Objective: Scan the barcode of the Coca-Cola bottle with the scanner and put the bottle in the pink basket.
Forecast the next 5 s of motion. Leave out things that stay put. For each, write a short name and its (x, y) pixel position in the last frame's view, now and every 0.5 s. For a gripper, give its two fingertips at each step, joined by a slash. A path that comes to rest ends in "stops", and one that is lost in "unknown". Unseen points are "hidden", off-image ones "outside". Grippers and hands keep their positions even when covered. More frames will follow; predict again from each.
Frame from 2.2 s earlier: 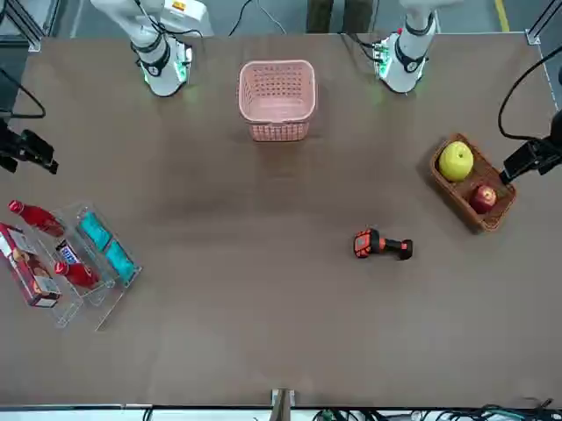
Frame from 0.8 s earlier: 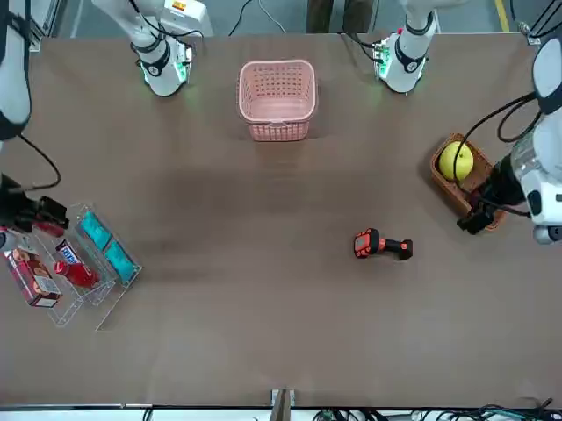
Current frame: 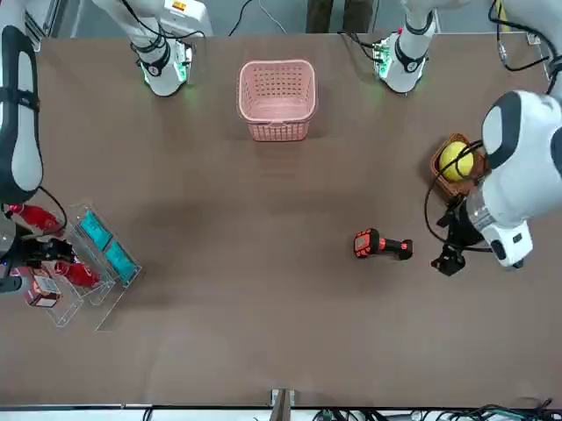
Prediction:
red Coca-Cola bottle: (78, 275) (78, 275) (78, 275) (78, 275) (78, 275) (78, 275) (78, 275) (76, 274) (71, 269) (82, 250) (159, 232)
left gripper: (72, 252)/(67, 263) (72, 256)/(67, 268) (74, 259)/(68, 272) (74, 260)/(68, 273) (74, 260)/(68, 273) (74, 261)/(68, 274) (72, 262)/(67, 273) (67, 263)/(63, 272) (58, 257)/(52, 266) (69, 237)/(63, 246) (147, 221)/(140, 231)
right gripper: (442, 222)/(444, 254) (414, 237)/(418, 262) (397, 240)/(400, 261) (390, 239)/(393, 259) (389, 238)/(390, 257) (388, 238)/(389, 256) (387, 239)/(388, 254) (386, 240)/(387, 252) (387, 241)/(387, 252) (387, 245)/(385, 256) (388, 251)/(385, 261)

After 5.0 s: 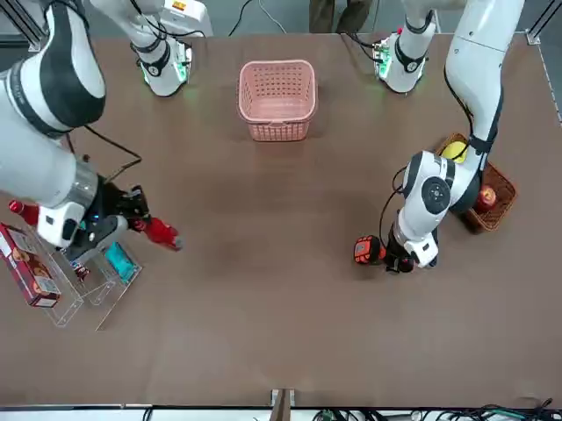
red Coca-Cola bottle: (159, 232) (218, 230) (263, 226) (281, 239) (290, 244) (292, 243) (292, 236) (293, 231) (290, 236) stops
orange and black barcode scanner: (380, 254) (369, 262) (354, 257) (343, 251) (338, 249) stops
left gripper: (147, 221)/(140, 231) (208, 216)/(201, 226) (255, 211)/(247, 219) (272, 225)/(265, 232) (280, 230)/(273, 237) (282, 230)/(275, 237) (282, 223)/(275, 230) (283, 219)/(276, 226) (279, 223)/(272, 230) stops
right gripper: (388, 251)/(385, 261) (379, 258)/(375, 268) (365, 254)/(362, 264) (355, 250)/(352, 260) (351, 248)/(347, 258) stops

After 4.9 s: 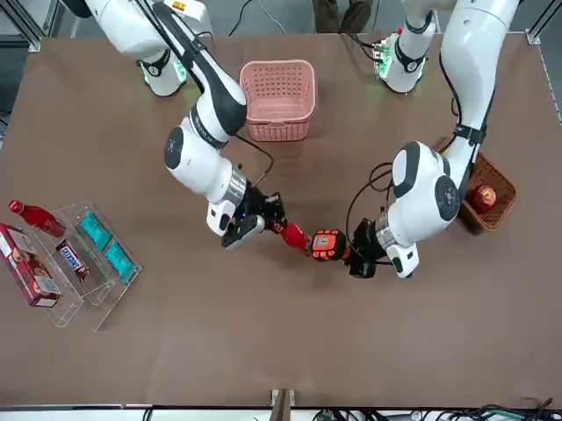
red Coca-Cola bottle: (293, 237) (285, 229) (258, 180) (260, 113) (267, 84) (273, 88) (278, 98) (284, 107) stops
orange and black barcode scanner: (337, 248) (337, 248) (337, 246) (356, 249) (370, 253) (374, 255) (376, 257) stops
left gripper: (284, 225)/(277, 232) (274, 217)/(267, 224) (248, 167)/(241, 175) (254, 98)/(246, 104) (267, 71)/(258, 75) (275, 76)/(266, 79) (282, 86)/(273, 88) (289, 96)/(280, 97) (288, 97)/(279, 99) (291, 96)/(276, 99) (249, 113)/(226, 113)
right gripper: (350, 247)/(346, 258) (350, 247)/(346, 258) (350, 246)/(346, 256) (367, 247)/(364, 258) (380, 249)/(377, 260) (383, 251)/(380, 262) (384, 252)/(382, 263) (385, 253)/(383, 264) (385, 252)/(383, 264) (385, 247)/(385, 266) (415, 255)/(413, 275)

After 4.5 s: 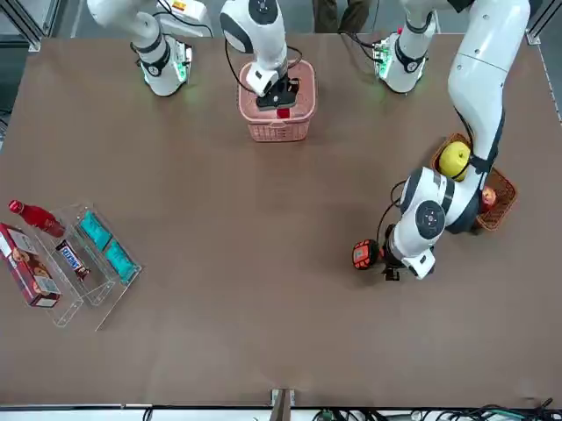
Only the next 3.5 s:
left gripper: (291, 96)/(276, 99) (249, 113)/(226, 113) (207, 129)/(177, 127) (165, 143)/(129, 140) (123, 148)/(84, 145) (80, 153)/(39, 150) (63, 156)/(20, 153) (62, 156)/(20, 153)
right gripper: (385, 247)/(385, 266) (415, 255)/(413, 275) (444, 262)/(442, 285) (469, 262)/(466, 285) (473, 229)/(473, 248) (478, 196)/(480, 211) (479, 182)/(482, 195) (478, 180)/(481, 193)

